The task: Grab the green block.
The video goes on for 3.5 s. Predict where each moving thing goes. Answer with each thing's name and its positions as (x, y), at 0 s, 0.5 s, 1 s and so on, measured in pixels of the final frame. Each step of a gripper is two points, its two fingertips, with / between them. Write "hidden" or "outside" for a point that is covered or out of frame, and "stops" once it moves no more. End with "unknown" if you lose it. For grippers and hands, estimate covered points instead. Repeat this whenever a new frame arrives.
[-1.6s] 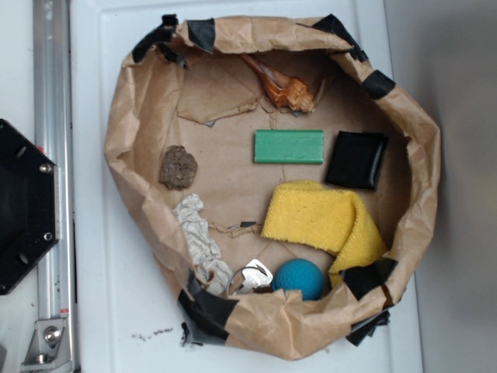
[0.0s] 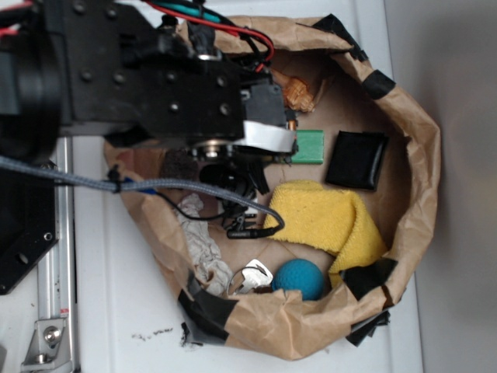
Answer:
green block: (289, 147) (289, 147) (289, 147) (289, 147) (281, 144) (269, 128) (267, 117) (267, 110)
yellow cloth: (326, 223) (333, 223) (339, 222) (343, 221) (340, 219) (337, 217) stops
blue ball: (298, 283) (298, 282) (298, 281) (296, 278) (286, 264) (281, 256) stops
black robot gripper: (247, 206)/(250, 89) (261, 201)/(264, 94) (274, 196)/(279, 99) (282, 178)/(287, 117) (277, 166)/(282, 123) (267, 152)/(272, 105) (264, 143)/(270, 91) (264, 138)/(270, 82)

